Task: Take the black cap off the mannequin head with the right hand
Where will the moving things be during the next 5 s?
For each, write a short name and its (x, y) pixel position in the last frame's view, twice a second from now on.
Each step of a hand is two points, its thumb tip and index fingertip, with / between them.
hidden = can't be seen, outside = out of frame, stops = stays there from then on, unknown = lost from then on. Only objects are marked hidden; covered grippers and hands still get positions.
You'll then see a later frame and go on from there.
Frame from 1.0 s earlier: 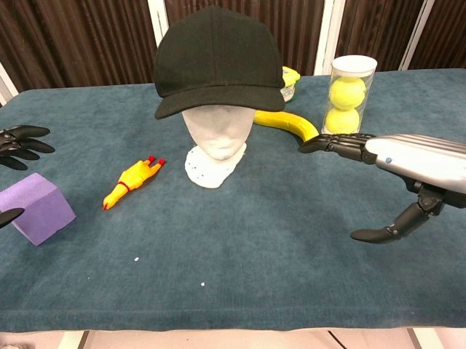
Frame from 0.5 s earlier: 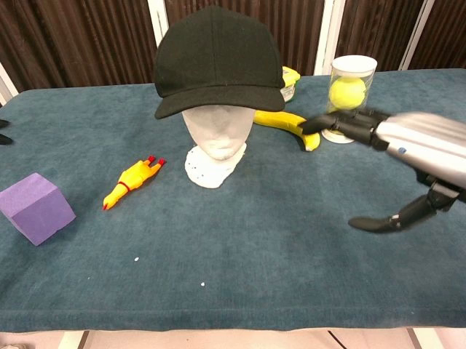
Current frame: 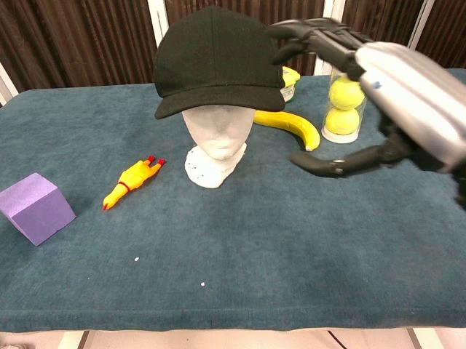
black baseball cap: (219, 62) (219, 62) (219, 62) (217, 48) (216, 36) (218, 15) (262, 0) (349, 20) (364, 104) (361, 167) (361, 174)
right robot hand: (290, 157)/(272, 61) (242, 135)/(225, 55) (237, 110)/(245, 87) (236, 78)/(260, 83) (233, 49)/(258, 56) (224, 10)/(253, 15) outside (375, 38)/(393, 31) (375, 140)/(384, 131) (382, 237)/(384, 214) (415, 273)/(383, 222)

